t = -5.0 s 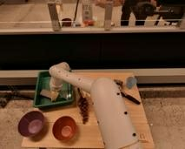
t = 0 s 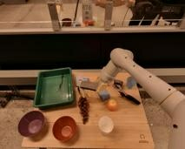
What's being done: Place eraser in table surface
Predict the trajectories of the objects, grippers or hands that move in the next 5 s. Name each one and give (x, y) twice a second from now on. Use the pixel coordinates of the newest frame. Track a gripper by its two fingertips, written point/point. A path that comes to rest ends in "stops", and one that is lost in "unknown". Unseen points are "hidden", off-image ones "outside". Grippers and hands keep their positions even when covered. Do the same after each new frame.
grey rectangular eraser: (89, 86) (92, 88) (96, 90) (99, 93) (102, 95) (105, 98) (105, 100) (104, 102) (103, 105) (102, 110) (101, 112)
robot's right gripper: (97, 87)/(97, 86) (102, 89)/(102, 88) (107, 91)/(106, 90) (111, 94)/(110, 93) (112, 99)/(111, 97) (113, 99)/(112, 98) (113, 101)/(112, 100) (112, 106)/(110, 100) (110, 106)/(110, 105) (109, 110)/(108, 109) (111, 118)/(105, 107)

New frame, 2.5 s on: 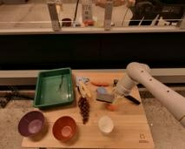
grey rectangular eraser: (105, 98) (105, 100) (104, 102) (103, 105) (102, 110) (101, 112) (102, 114) stops
robot's right gripper: (113, 99)/(112, 98) (113, 101)/(112, 100) (112, 106)/(110, 100) (110, 106)/(110, 105) (109, 110)/(108, 109) (111, 118)/(105, 107) (113, 120)/(104, 104) stops

